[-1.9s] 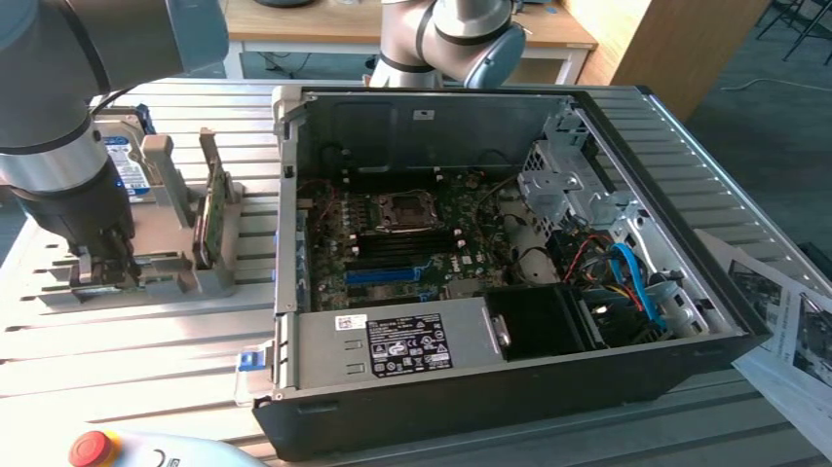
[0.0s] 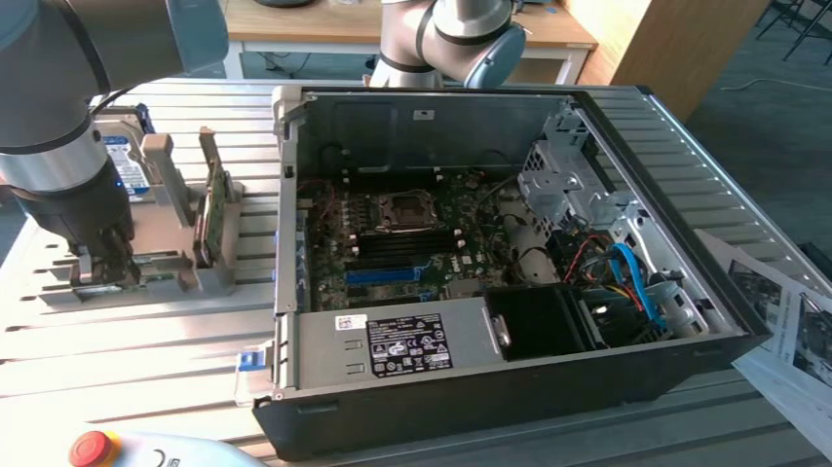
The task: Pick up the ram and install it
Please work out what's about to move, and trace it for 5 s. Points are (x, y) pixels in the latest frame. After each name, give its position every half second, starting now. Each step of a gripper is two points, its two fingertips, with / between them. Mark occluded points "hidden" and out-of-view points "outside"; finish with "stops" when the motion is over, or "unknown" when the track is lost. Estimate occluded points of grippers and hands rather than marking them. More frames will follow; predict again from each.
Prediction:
green RAM stick: (110, 288) (110, 288) (110, 288) (109, 286) (106, 282) (104, 278) (101, 273) (97, 268) (93, 263) (90, 258) (85, 253)
gripper: (130, 281)/(130, 283) (130, 281)/(130, 283) (130, 281)/(130, 283) (130, 281)/(129, 282) (128, 278)/(127, 280) (125, 273)/(124, 275) (121, 269)/(121, 270) (118, 263)/(117, 265) (115, 258)/(114, 260) (112, 254)/(111, 256) (108, 248)/(108, 250)

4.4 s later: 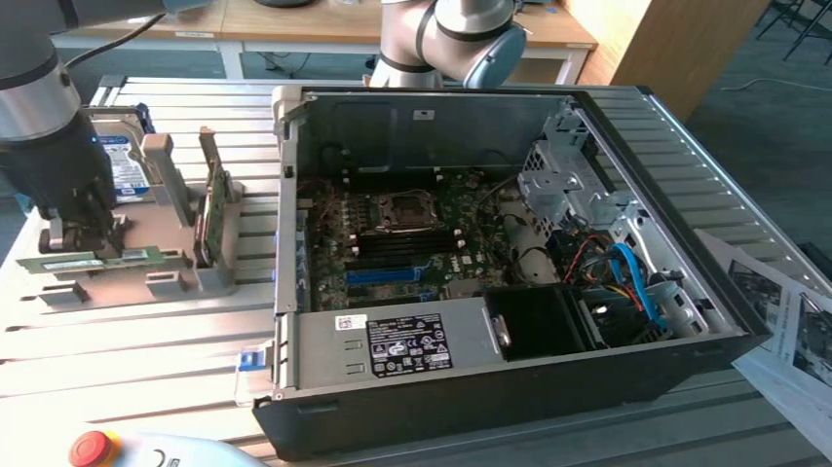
green RAM stick: (91, 259) (86, 254) (81, 247) (76, 239) (71, 232) (66, 224) (60, 216) (55, 207) (48, 198) (37, 181) (27, 165)
gripper: (112, 255)/(112, 257) (109, 249)/(108, 251) (105, 243)/(104, 245) (100, 235)/(99, 237) (95, 227)/(94, 229) (90, 220)/(89, 222) (85, 213)/(84, 214) (79, 204)/(79, 206) (73, 195)/(73, 197) (67, 185)/(66, 187) (54, 165)/(52, 166)

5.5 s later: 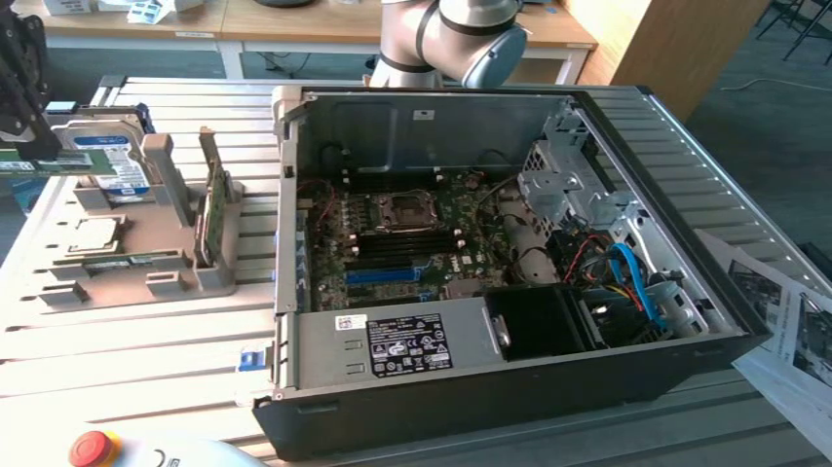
green RAM stick: (23, 162) (24, 162) (29, 162) (39, 163) (49, 164) (60, 165) (74, 168) (90, 170) (106, 173) (121, 175) (137, 178)
gripper: (49, 158)/(48, 160) (49, 158)/(48, 160) (55, 158)/(54, 160) (64, 159)/(64, 161) (77, 160)/(76, 162) (89, 162)/(88, 164) (102, 164)/(101, 166) (118, 166)/(117, 168) (133, 168)/(132, 170) (149, 171)/(148, 172) (164, 173)/(164, 175)

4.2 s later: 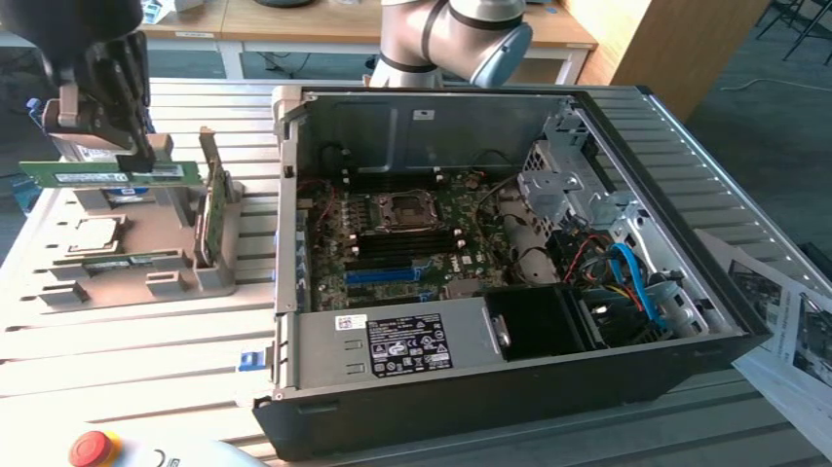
green RAM stick: (112, 174) (128, 177) (143, 179) (160, 182) (178, 184) (197, 186) (215, 189) (232, 190) (250, 192) (268, 194) (286, 196)
gripper: (139, 169)/(139, 171) (155, 172)/(154, 174) (171, 175)/(170, 176) (187, 177)/(187, 179) (205, 180)/(204, 181) (222, 182)/(222, 184) (240, 184)/(240, 186) (257, 187)/(257, 188) (275, 189)/(275, 191) (293, 191)/(293, 193) (311, 193)/(311, 195)

